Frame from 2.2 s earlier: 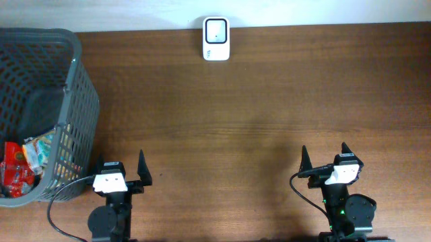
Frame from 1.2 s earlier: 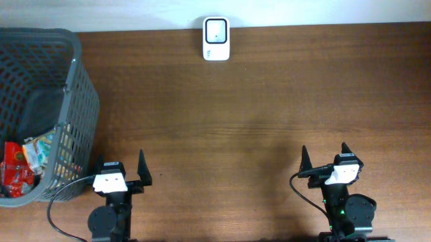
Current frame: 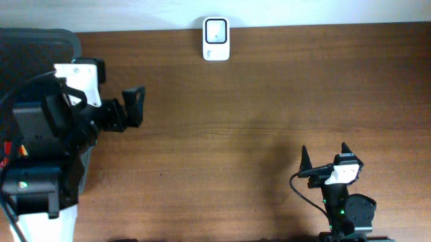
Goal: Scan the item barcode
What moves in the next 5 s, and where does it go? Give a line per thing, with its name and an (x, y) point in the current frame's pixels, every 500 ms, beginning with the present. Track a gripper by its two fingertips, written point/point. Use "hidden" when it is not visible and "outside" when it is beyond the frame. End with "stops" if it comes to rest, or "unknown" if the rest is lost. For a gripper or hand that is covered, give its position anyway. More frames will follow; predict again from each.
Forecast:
teal tissue pack: hidden (44, 148) (79, 113) (114, 78) (149, 43) (196, 88) (229, 117) (235, 119) stops
robot's left gripper: (101, 89)/(141, 90) outside/(6, 99) (40, 152)/(62, 133) (51, 146)/(52, 146) (142, 44)/(143, 43) (226, 105)/(226, 105) (235, 112)/(241, 113) (163, 41)/(205, 44) outside/(22, 85) (21, 159)/(42, 136) (31, 146)/(31, 145)

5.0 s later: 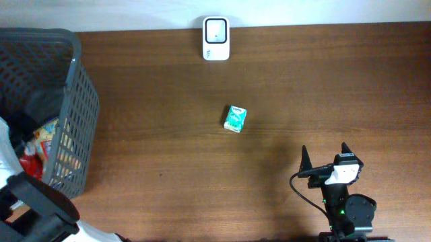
orange tissue pack: (31, 149) (140, 54) (209, 109) (210, 110) (213, 112) (220, 112) stops
yellow snack bag: (50, 143) hidden (50, 143) (50, 143) (50, 143) (50, 143) (50, 143) (51, 131) (52, 119) (63, 65) (194, 99)
robot's left gripper: (31, 146)/(31, 145) (136, 61)/(138, 61) (207, 108)/(212, 108) (205, 96)/(212, 97) (206, 110)/(206, 110) (172, 54)/(188, 53) (9, 95)/(43, 68) (54, 155)/(77, 135) (68, 151)/(68, 151) (73, 62)/(73, 62) (201, 104)/(201, 104)

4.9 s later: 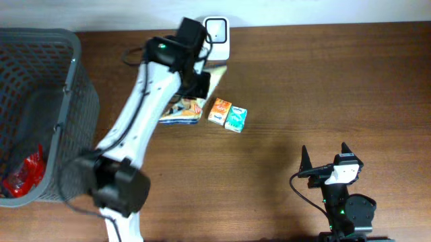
teal tissue pack: (235, 119) (235, 119) (235, 119) (235, 119) (235, 119) (235, 119) (235, 119) (235, 119) (235, 121) (218, 114) (202, 108)
orange tissue pack: (220, 112) (220, 112) (220, 112) (220, 112) (220, 112) (220, 112) (220, 112) hidden (220, 112) (204, 106) (189, 101)
yellow snack bag: (193, 96) (199, 110) (199, 110) (199, 110) (199, 110) (199, 110) (199, 110) (199, 110) (199, 110) (181, 105) (165, 101)
red snack bag: (24, 172) (24, 172) hidden (25, 172) (26, 156) (12, 74) (228, 82) (265, 112) (268, 110) stops
robot's left gripper: (194, 92)/(194, 92) (195, 96)/(214, 98) (37, 92)/(80, 74) (18, 160)/(43, 136) (34, 176)/(41, 167) (11, 78)/(11, 77) (223, 74)/(223, 74) (259, 99)/(268, 104) (253, 106)/(253, 106) (216, 99)/(219, 100) (203, 86)/(236, 96)

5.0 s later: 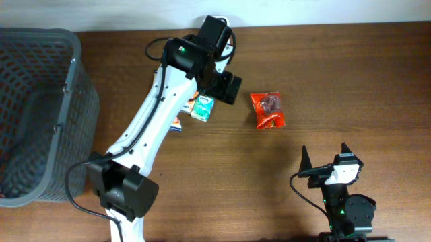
teal tissue pack: (202, 108) hidden (202, 108) (205, 111) (211, 116) stops
red snack bag: (268, 110) (268, 110) (235, 90) (199, 70) (243, 104) (240, 103) (240, 103) (240, 103) (239, 103) (238, 102) (270, 95)
robot's left gripper: (199, 82)/(232, 93) (246, 95)/(271, 99) (230, 69)/(230, 69) (204, 68)/(205, 69) (237, 79)/(251, 83) (231, 87)/(244, 85) (190, 79)/(221, 83) stops
robot's right gripper: (305, 146)/(341, 144) (305, 146)/(341, 144) (305, 146)/(341, 144) (305, 146)/(341, 144) (305, 146)/(341, 144) (305, 146)/(341, 144) (294, 148)/(329, 135) (268, 115)/(287, 101) (265, 92)/(284, 101) (247, 101)/(265, 109) (277, 96)/(277, 96)

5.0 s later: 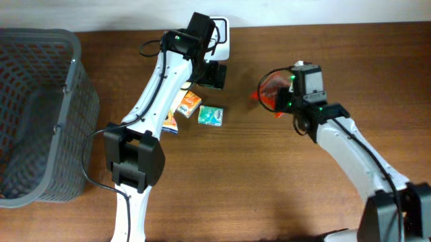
red snack bag: (273, 94) (295, 113) (264, 124) (261, 118) (233, 87) (189, 54) (241, 96) (249, 99) (253, 102) (241, 99) (227, 93)
robot's left gripper: (189, 79)/(220, 82) (189, 79)/(220, 83) (194, 73)/(225, 76) (245, 121)/(258, 125) (215, 65)/(215, 65) (188, 55)/(188, 55) (273, 110)/(277, 113) (261, 96)/(261, 96) (239, 96)/(239, 96) (242, 82)/(245, 83) (194, 74)/(225, 78)
robot's right gripper: (285, 94)/(285, 94) (268, 119)/(282, 115) (349, 89)/(380, 107) (376, 95)/(404, 118) stops

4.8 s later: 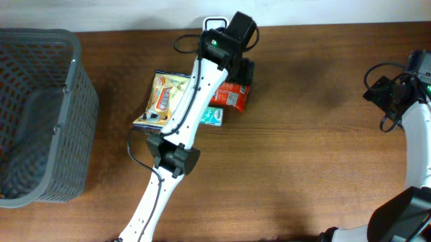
red snack bag: (227, 93) (227, 93) (227, 93) (226, 89) (209, 64) (218, 75) (242, 92) (240, 92) (238, 90) (239, 93) (236, 93)
robot's left gripper: (217, 74)/(246, 78) (144, 52)/(174, 49) (196, 82)/(217, 80) (211, 92)/(216, 92) (197, 50)/(197, 50) (238, 81)/(239, 81) (189, 47)/(223, 51) (180, 50)/(214, 54) stops
robot's right gripper: (376, 95)/(404, 118) (376, 95)/(404, 118) (376, 95)/(404, 118) (376, 95)/(404, 118) (376, 95)/(404, 118) (376, 95)/(404, 118) (376, 95)/(404, 118) (325, 74)/(349, 92) (232, 101)/(253, 91) (242, 77)/(262, 69) (241, 91)/(241, 90)

